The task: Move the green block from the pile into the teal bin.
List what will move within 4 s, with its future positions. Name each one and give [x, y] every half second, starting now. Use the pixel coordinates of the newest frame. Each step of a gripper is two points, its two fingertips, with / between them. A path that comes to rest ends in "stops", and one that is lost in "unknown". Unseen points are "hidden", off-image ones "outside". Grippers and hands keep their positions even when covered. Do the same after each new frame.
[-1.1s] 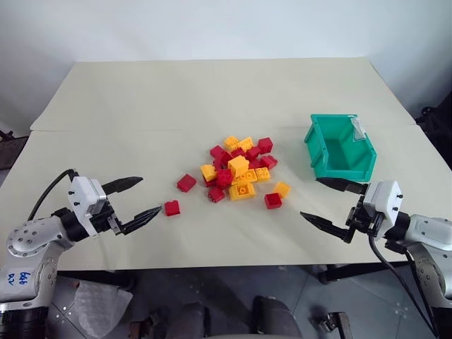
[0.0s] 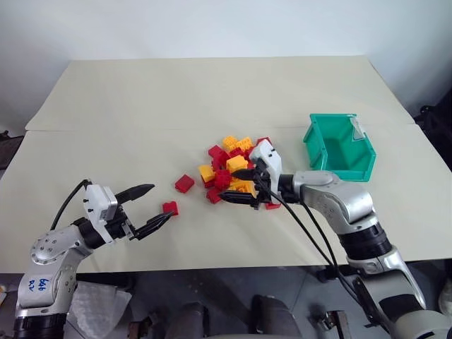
green block: hidden [228, 166] [223, 161] [224, 162] [223, 163] [225, 155] [262, 128] [341, 143] [330, 161]
square yellow block: [237, 165] [238, 151] [239, 149] [239, 148] hidden hidden [247, 149] stops
left gripper: [155, 186]/[174, 211] [161, 180]/[181, 204] [168, 175]/[188, 200] [169, 173]/[190, 198] [170, 172]/[191, 197] [171, 172]/[191, 196] [178, 170]/[198, 195] [190, 163]/[208, 190] [193, 162]/[210, 189]
right gripper: [231, 174]/[218, 195] [233, 156]/[216, 173] [239, 145]/[222, 163] [233, 157]/[218, 178] [231, 150]/[216, 169] [228, 146]/[217, 161] [267, 121]/[256, 132] [357, 130]/[338, 138] [362, 134]/[335, 143]

